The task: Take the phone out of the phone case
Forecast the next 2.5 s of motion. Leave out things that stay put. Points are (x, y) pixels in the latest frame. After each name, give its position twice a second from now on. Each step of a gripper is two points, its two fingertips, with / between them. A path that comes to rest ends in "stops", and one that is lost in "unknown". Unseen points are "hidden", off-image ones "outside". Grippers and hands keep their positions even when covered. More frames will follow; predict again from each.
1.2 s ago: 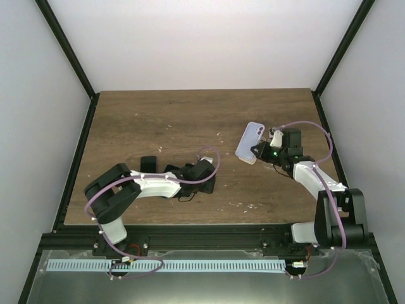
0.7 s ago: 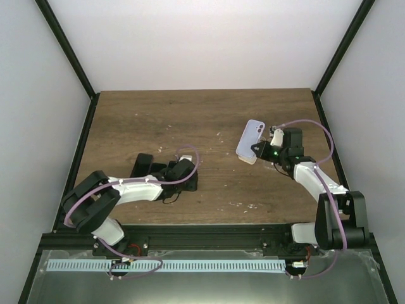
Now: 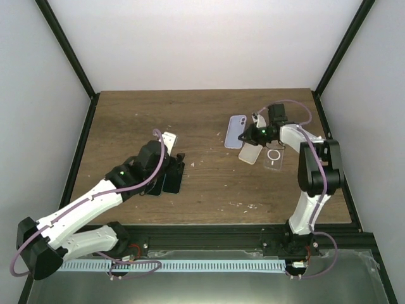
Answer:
lavender phone case: (235, 132) (244, 140) (241, 136) (235, 144) (234, 148) (234, 148)
beige phone case: (252, 149) (255, 149) (263, 149) stops
clear case with white ring: (274, 155) (276, 155) (285, 156) stops
robot's left gripper: (168, 149)/(184, 155) (162, 152)/(179, 158) (158, 150)/(175, 155) (158, 151)/(175, 156) (154, 150)/(175, 156) (132, 142)/(158, 143)
robot's right gripper: (239, 138)/(240, 138) (257, 146)/(257, 146) (246, 143)/(246, 143) (238, 147)/(246, 152) (248, 129)/(261, 130) (253, 117)/(273, 108)

